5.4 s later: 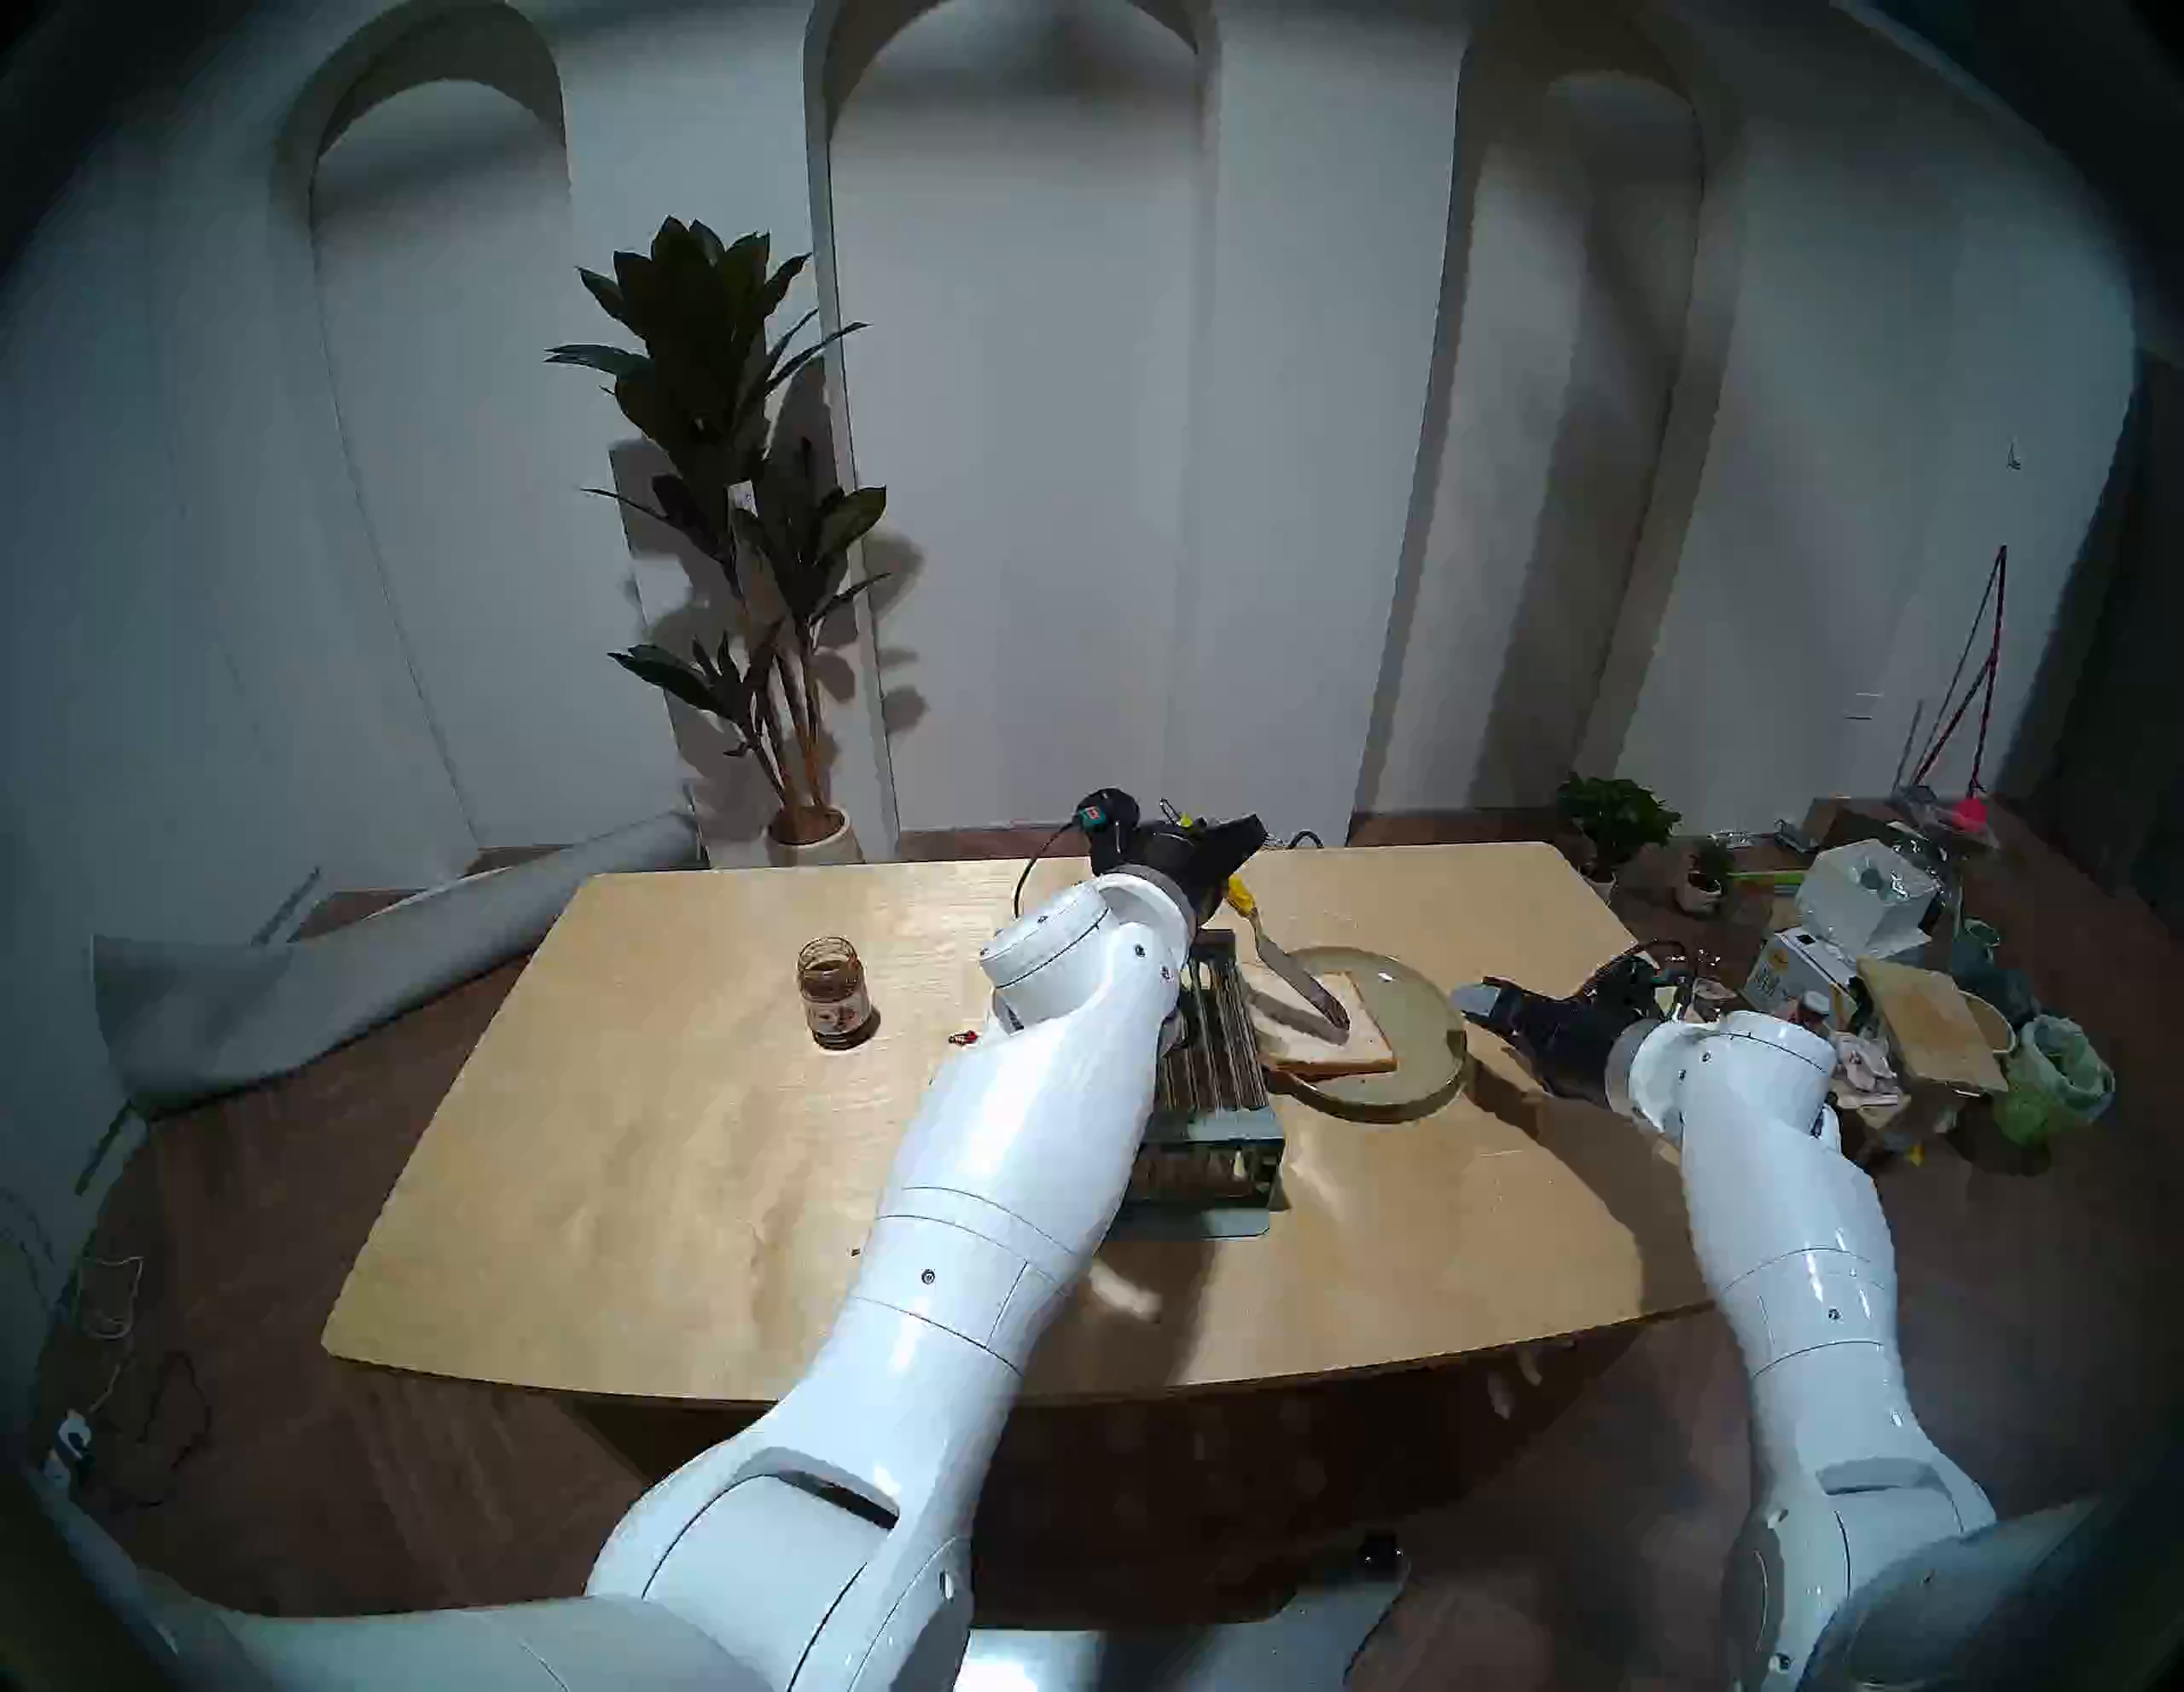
yellow-handled knife: (1256, 928) (1261, 908) (1262, 914) (1260, 926) (1259, 938) (1254, 947) (1249, 955) (1261, 964) (1274, 974) stops
slice of bread: (1310, 1020) (1310, 1020) (1310, 1020) (1310, 1020) (1310, 1020) (1309, 1023) (1307, 1027) (1324, 1031) (1341, 1036) (1364, 1037) (1376, 1037)
olive green plate: (1358, 1030) (1358, 1030) (1358, 1030) (1358, 1030) (1358, 1030) (1353, 1032) (1348, 1034) (1363, 1037) (1379, 1040) (1401, 1044) (1414, 1044)
robot's left gripper: (1199, 827)/(1206, 824) (1207, 812)/(1214, 808) (1199, 814)/(1205, 810) (1193, 814)/(1199, 810) (1202, 844)/(1208, 841) (1198, 855)/(1204, 851) (1186, 858)/(1192, 855) (1182, 861)/(1188, 857) (1194, 869)/(1200, 866) stops
robot's right gripper: (1494, 1031)/(1438, 994) (1486, 1042)/(1431, 1003) (1467, 1048)/(1425, 1019) (1453, 1048)/(1417, 1025) (1432, 1052)/(1409, 1037) (1424, 1047)/(1414, 1041) (1416, 1048)/(1413, 1046) (1418, 1049)/(1416, 1047) (1449, 1052)/(1446, 1050) (1476, 1052)/(1474, 1050) (1489, 1052)/(1487, 1051)

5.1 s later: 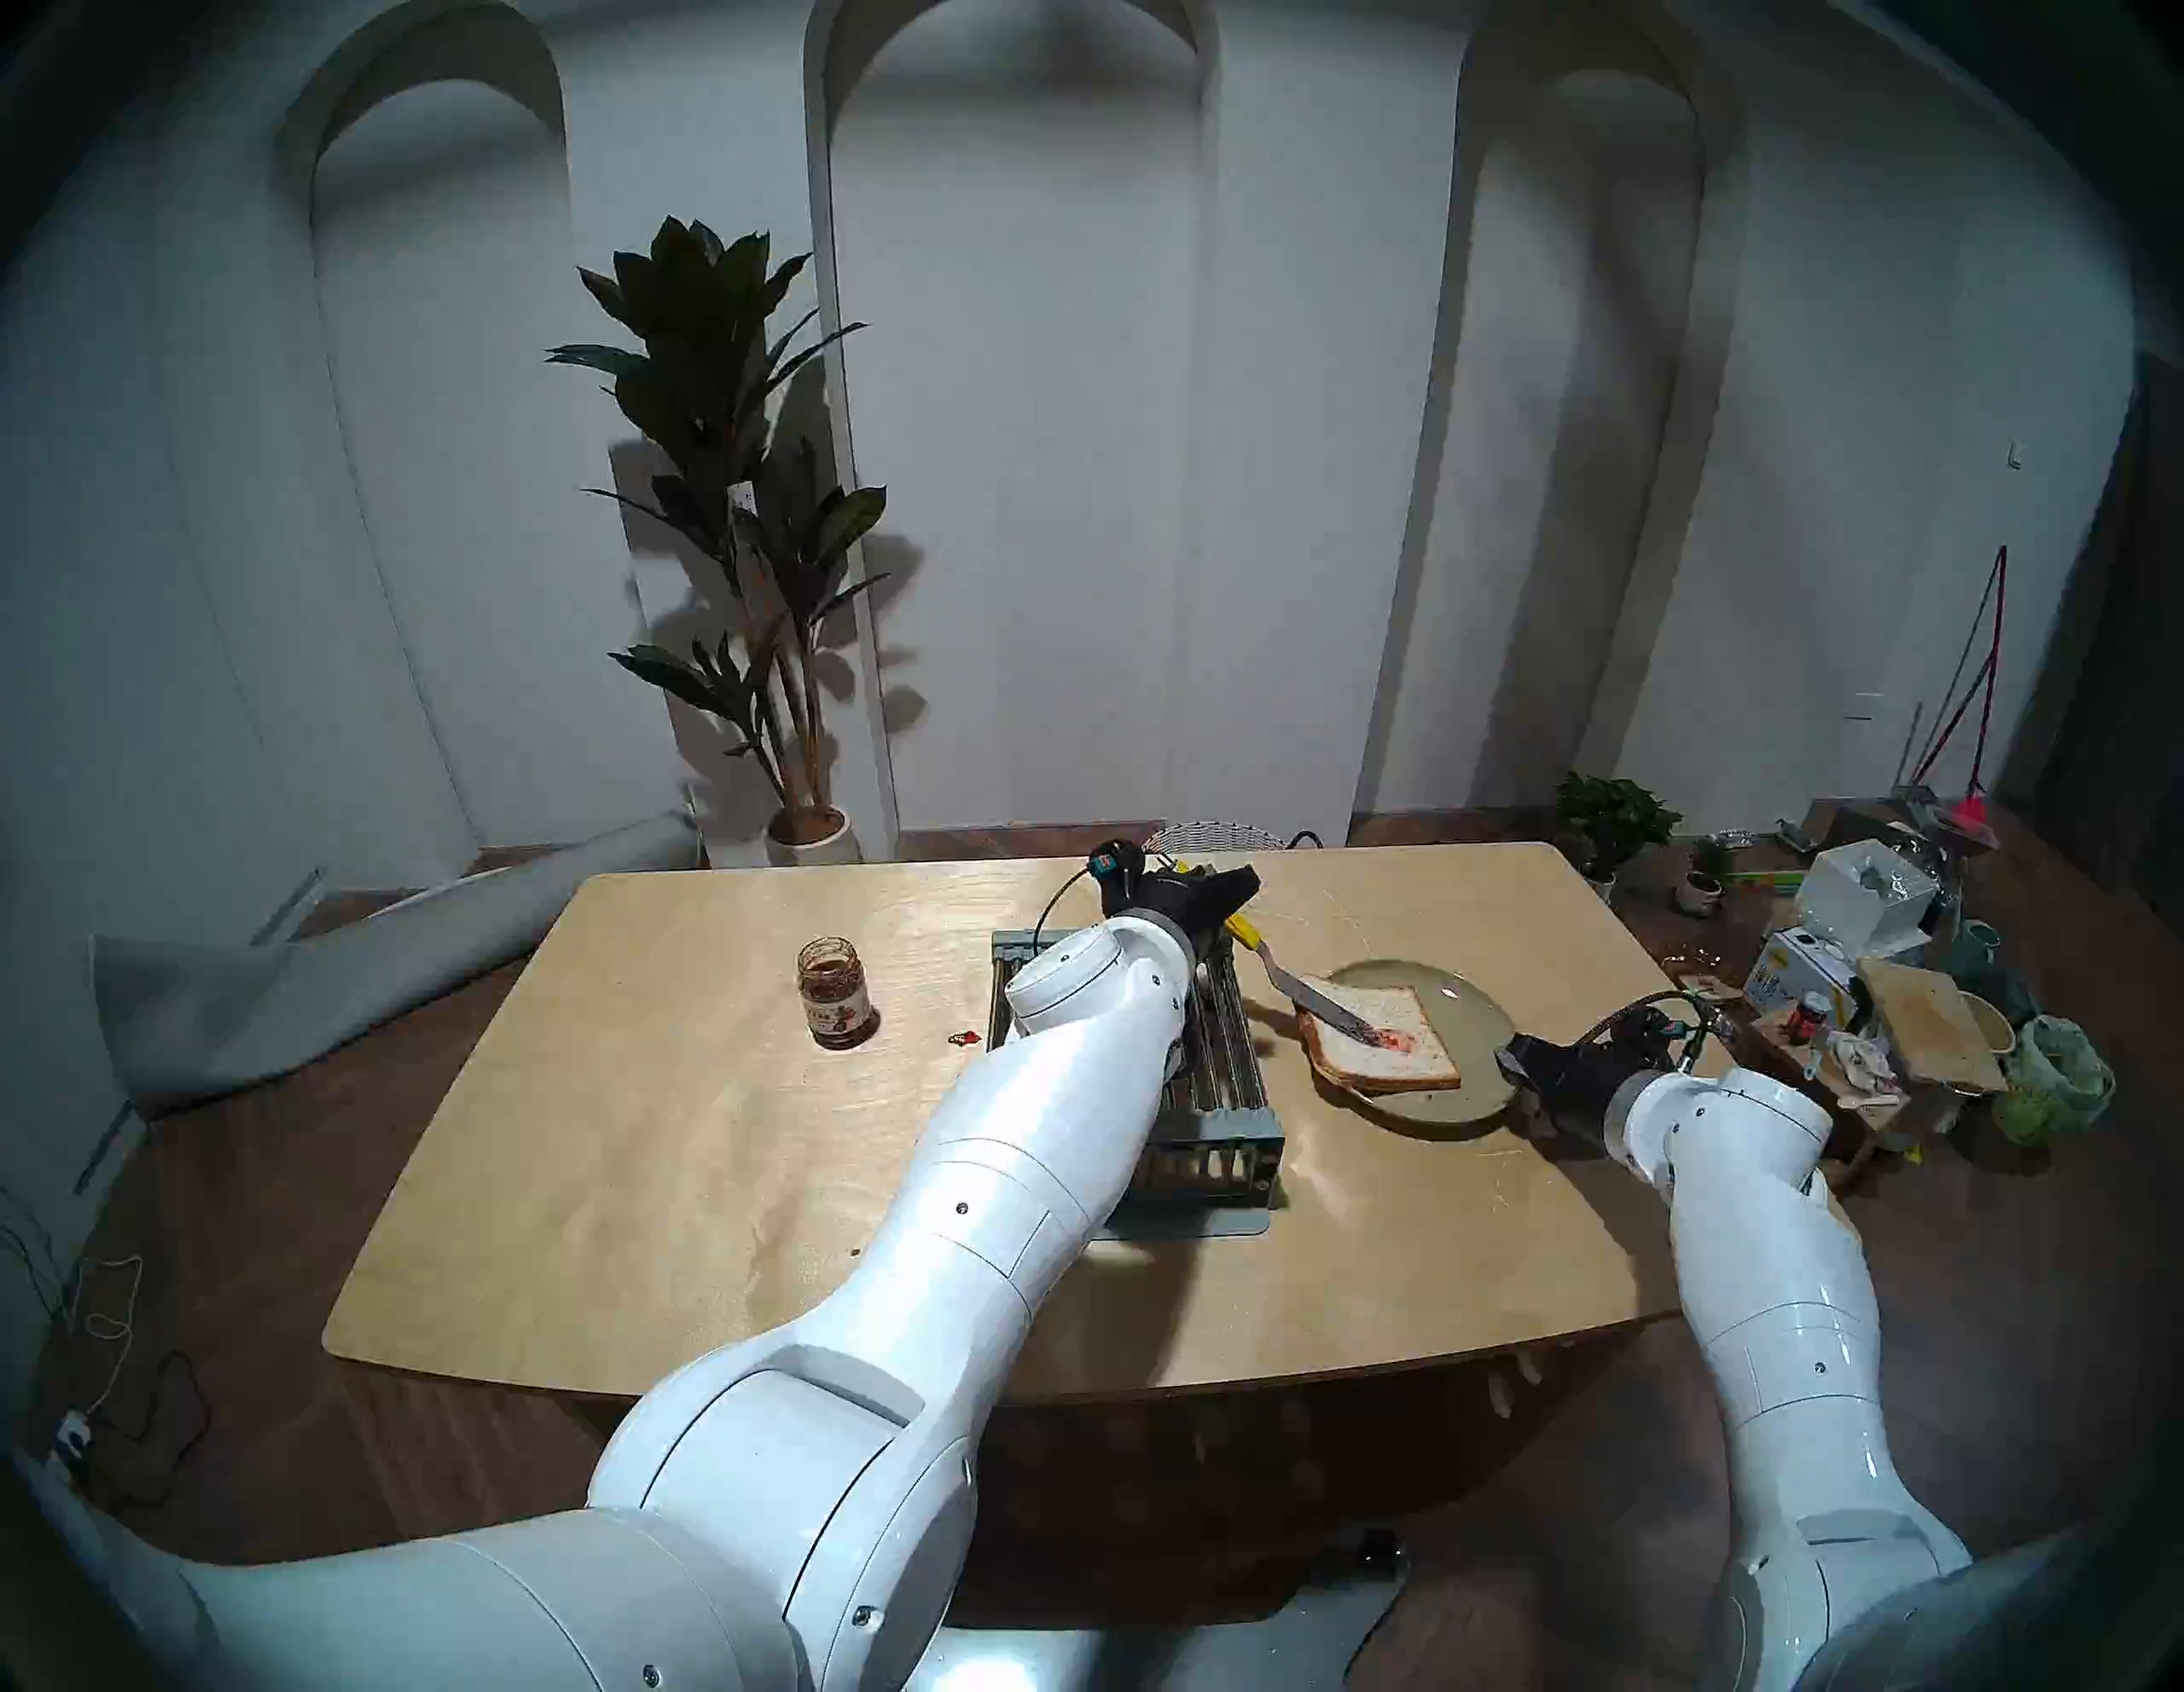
yellow-handled knife: (1280, 972) (1257, 967) (1241, 955) (1225, 938) (1231, 909) (1281, 844) (1275, 823) (1216, 828) (1157, 809) (1102, 839) hidden
robot's left gripper: (1197, 873)/(1203, 870) (1173, 865)/(1180, 862) (1167, 853)/(1174, 850) (1157, 831)/(1164, 829) (1180, 796)/(1187, 794) (1251, 708)/(1259, 707) (1235, 684)/(1244, 682) (1175, 659)/(1217, 651) (1137, 601)/(1147, 600) (1090, 654)/(1100, 655) (1068, 671)/(1079, 672)
robot's right gripper: (1490, 1052)/(1488, 1051) (1491, 1055)/(1489, 1054) (1485, 1057)/(1483, 1055) (1462, 1053)/(1460, 1052) (1458, 1051)/(1456, 1049) (1467, 1052)/(1431, 1027) (1483, 1052)/(1430, 1017) (1562, 993)/(1509, 957) (1660, 864)/(1606, 829) (1713, 790)/(1657, 753) (1644, 780)/(1579, 750)

